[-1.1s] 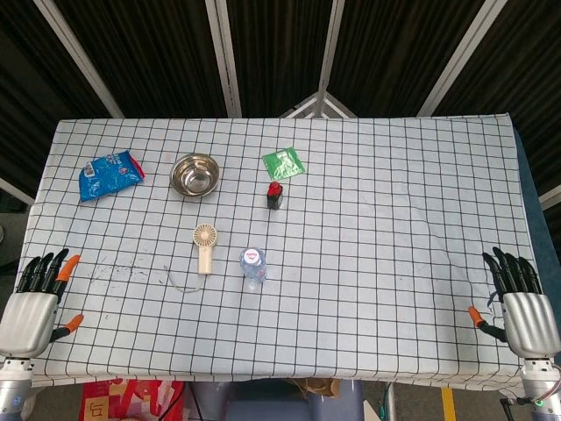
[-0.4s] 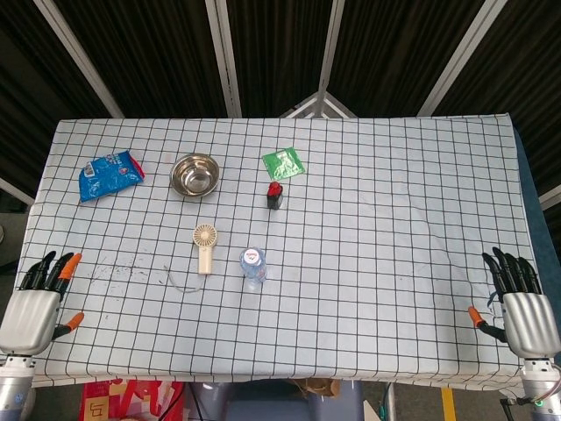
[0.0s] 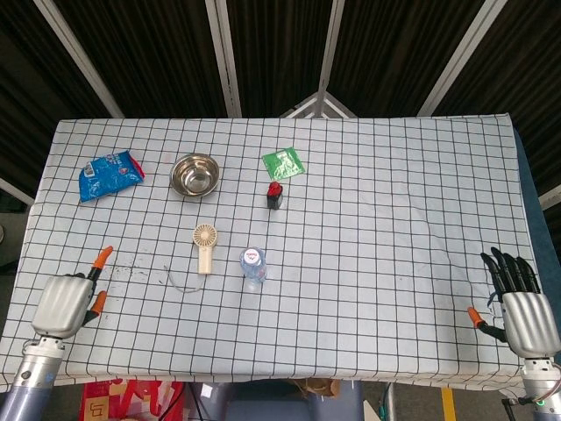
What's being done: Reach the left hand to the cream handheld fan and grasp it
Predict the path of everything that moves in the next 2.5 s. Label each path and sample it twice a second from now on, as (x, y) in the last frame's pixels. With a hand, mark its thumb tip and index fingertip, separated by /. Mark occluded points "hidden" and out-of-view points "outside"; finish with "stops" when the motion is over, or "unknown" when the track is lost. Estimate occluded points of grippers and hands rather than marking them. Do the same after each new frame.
left hand: (103, 293)/(110, 248) (159, 286)/(170, 248) (181, 282)/(192, 248) (191, 280)/(201, 248) stops

